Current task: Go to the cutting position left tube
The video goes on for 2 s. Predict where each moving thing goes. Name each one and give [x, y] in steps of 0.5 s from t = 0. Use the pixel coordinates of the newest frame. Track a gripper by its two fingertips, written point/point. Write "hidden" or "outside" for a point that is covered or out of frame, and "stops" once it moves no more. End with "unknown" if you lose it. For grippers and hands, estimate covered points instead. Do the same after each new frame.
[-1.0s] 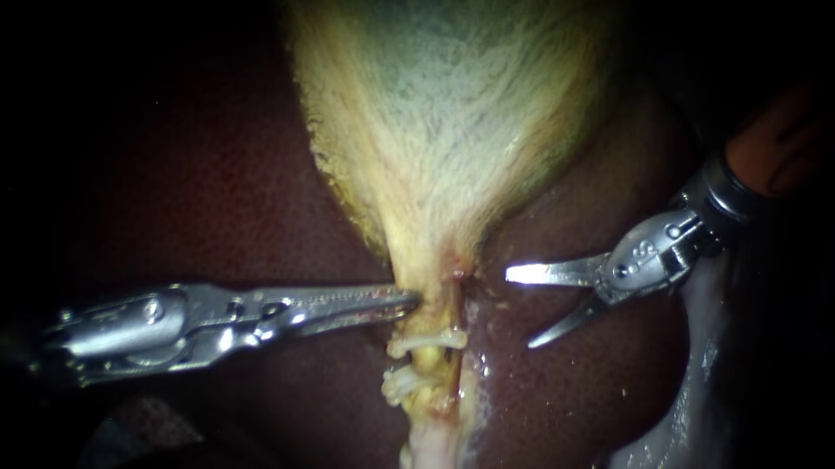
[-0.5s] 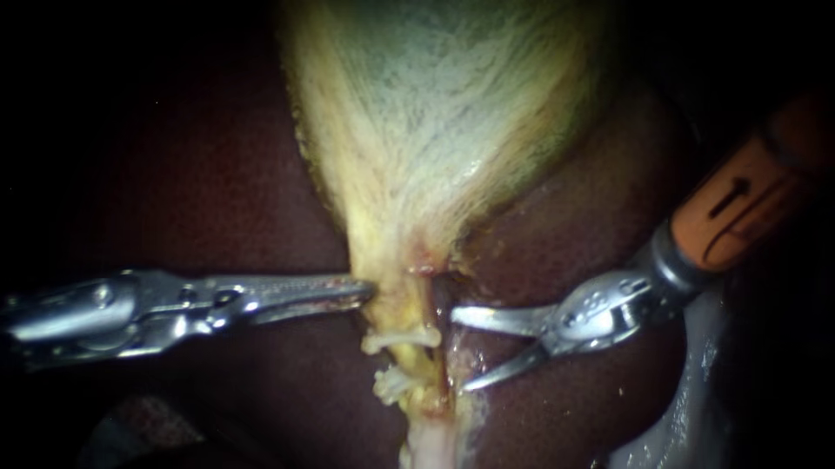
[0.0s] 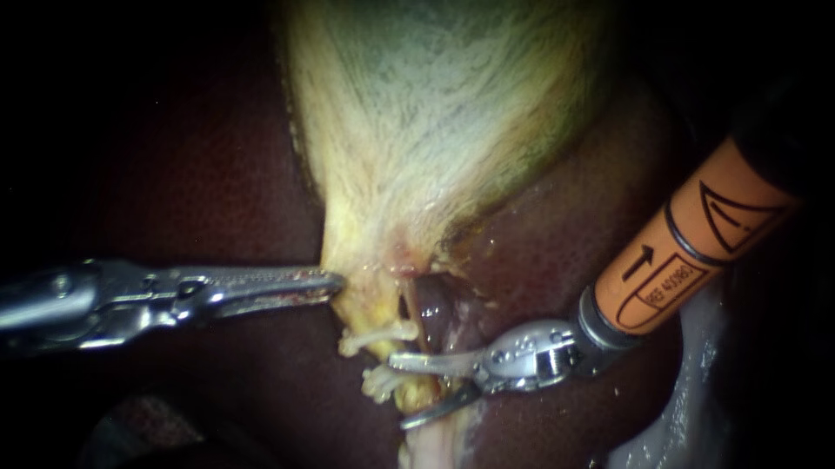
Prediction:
left gripper: [344, 279]/[339, 289] [348, 286]/[342, 297] [354, 285]/[348, 296] [366, 282]/[361, 293] [383, 282]/[378, 292]
right gripper: [390, 361]/[401, 425] [392, 342]/[404, 406] [387, 346]/[385, 409] [378, 353]/[361, 414] [370, 353]/[346, 412]

